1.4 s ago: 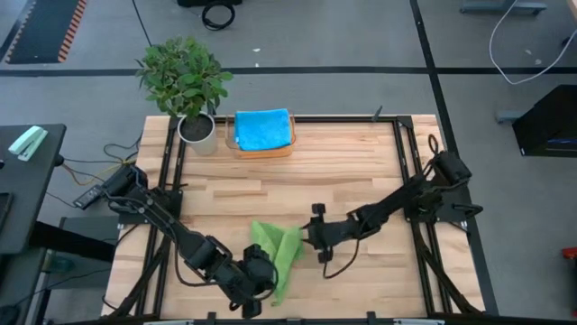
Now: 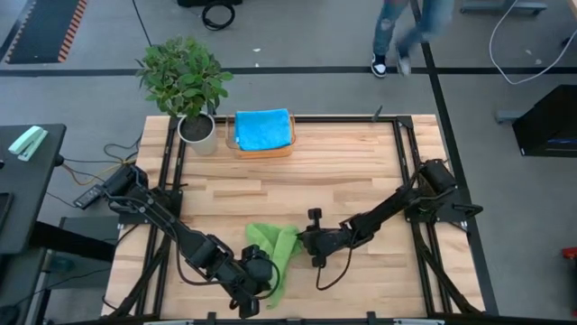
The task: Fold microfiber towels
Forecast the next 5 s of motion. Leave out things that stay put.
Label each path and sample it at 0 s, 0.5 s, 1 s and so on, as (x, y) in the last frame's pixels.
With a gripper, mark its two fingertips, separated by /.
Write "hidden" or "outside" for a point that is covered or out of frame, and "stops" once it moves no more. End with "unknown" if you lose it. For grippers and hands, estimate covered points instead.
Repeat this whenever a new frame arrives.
green microfiber towel: (273, 259) (279, 253) (285, 247) (290, 241) (293, 242) (291, 225) (287, 206) (287, 223) (288, 232) stops
robot's left gripper: (270, 288)/(270, 289) (232, 265)/(233, 272) (280, 268)/(283, 283) (287, 267)/(288, 279) (281, 278)/(281, 281) (272, 264)/(272, 265) (249, 194)/(249, 195) (246, 261)/(246, 261) (256, 273)/(256, 273) (247, 278)/(247, 279) (248, 274)/(249, 274)
robot's right gripper: (296, 236)/(296, 233) (325, 224)/(325, 224) (334, 225)/(334, 225) (335, 226)/(335, 225) (340, 226)/(340, 226) (346, 224)/(346, 224) (346, 160)/(346, 160) (342, 253)/(342, 253) (342, 252)/(342, 252) (341, 254)/(341, 254) (348, 265)/(348, 265)

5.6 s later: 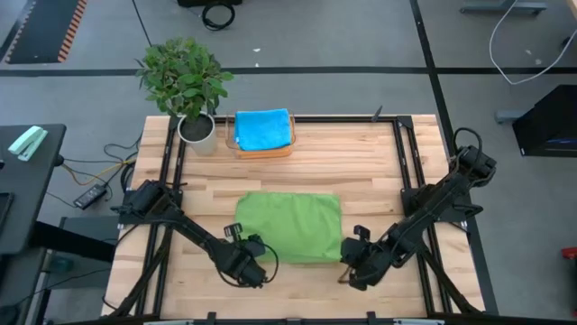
green microfiber towel: (289, 227) (280, 233) (281, 243) stops
robot's left gripper: (242, 250)/(242, 251) (215, 239)/(215, 239) (223, 244)/(225, 257) (243, 213)/(252, 222) (225, 219)/(233, 225) (213, 224)/(221, 230) (210, 243)/(221, 244) (218, 264)/(229, 265) (222, 265)/(233, 266) stops
robot's right gripper: (344, 262)/(344, 262) (315, 274)/(315, 274) (331, 275)/(328, 266) (324, 218)/(326, 211) (271, 209)/(271, 200) (246, 199)/(245, 191) stops

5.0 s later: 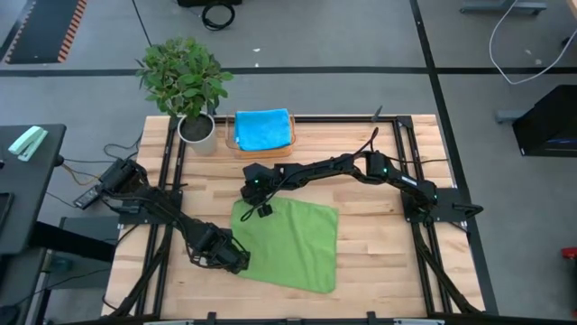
green microfiber towel: (281, 242) (283, 238) (284, 234) (286, 229) (286, 229) (286, 229) (286, 229) (284, 229) (278, 228) (285, 233) (292, 238)
robot's left gripper: (224, 266)/(228, 267) (225, 266)/(226, 266) (215, 258)/(216, 258) (224, 235)/(227, 235) (221, 229)/(234, 229) (223, 233)/(233, 233) (221, 233)/(227, 234) (224, 229)/(224, 229) (216, 217)/(217, 217) (259, 243)/(260, 243) (279, 264)/(279, 264)
robot's right gripper: (245, 202)/(243, 195) (244, 198)/(244, 195) (249, 180)/(249, 179) (261, 173)/(261, 173) (262, 176)/(262, 176) (265, 172)/(265, 172) (266, 171)/(266, 171) (266, 170)/(266, 170) (278, 174)/(278, 174) (322, 202)/(322, 202) (337, 221)/(337, 221)

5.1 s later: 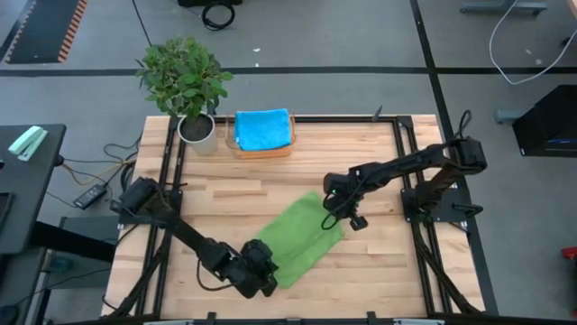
robot's left gripper: (279, 266)/(279, 267) (277, 269)/(277, 269) (277, 276)/(277, 277) (279, 282)/(280, 283) (278, 283)/(279, 285) (280, 270)/(283, 279) (284, 264)/(284, 265) (284, 264)/(284, 264) (292, 253)/(292, 253) (280, 252)/(280, 253) (284, 249)/(284, 250)
robot's right gripper: (338, 221)/(338, 221) (341, 231)/(341, 231) (344, 233)/(343, 233) (346, 236)/(346, 236) (347, 239)/(347, 239) (347, 239)/(346, 239) (351, 238)/(348, 235) (328, 248)/(328, 248) (338, 248)/(338, 247) (337, 234)/(337, 234) (328, 245)/(328, 245)

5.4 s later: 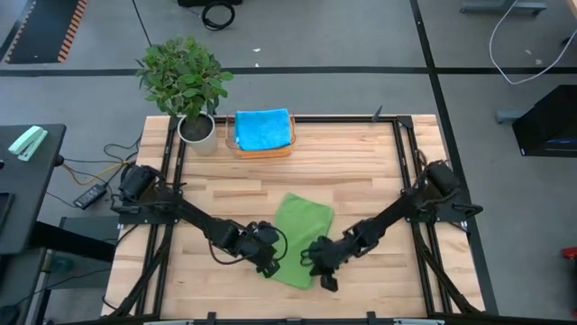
robot's left gripper: (277, 251)/(277, 251) (277, 254)/(277, 255) (286, 247)/(287, 247) (276, 268)/(272, 275) (280, 267)/(272, 276) (279, 268)/(272, 276) (271, 273)/(260, 281) (274, 272)/(262, 282) (281, 276)/(270, 285) stops
robot's right gripper: (310, 273)/(310, 273) (325, 275)/(325, 275) (332, 255)/(332, 255) (338, 282)/(336, 280) (329, 283)/(327, 277) (330, 283)/(327, 277) (331, 287)/(326, 277) (334, 294)/(326, 283) stops

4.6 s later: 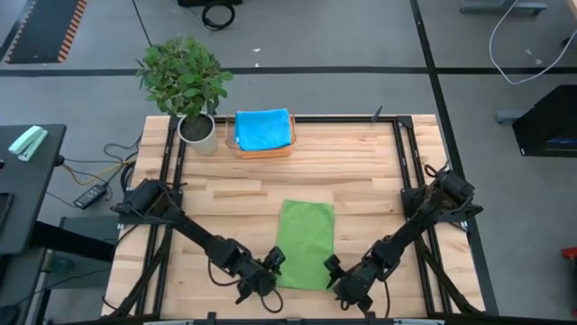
robot's left gripper: (280, 276)/(271, 285) (277, 279)/(270, 286) (273, 283)/(271, 285) (270, 291)/(265, 296) (279, 280)/(269, 290) (282, 278)/(273, 287) (283, 282)/(273, 289) (284, 284)/(278, 289) (281, 287)/(281, 287) (277, 288)/(273, 293) (279, 295)/(268, 304)

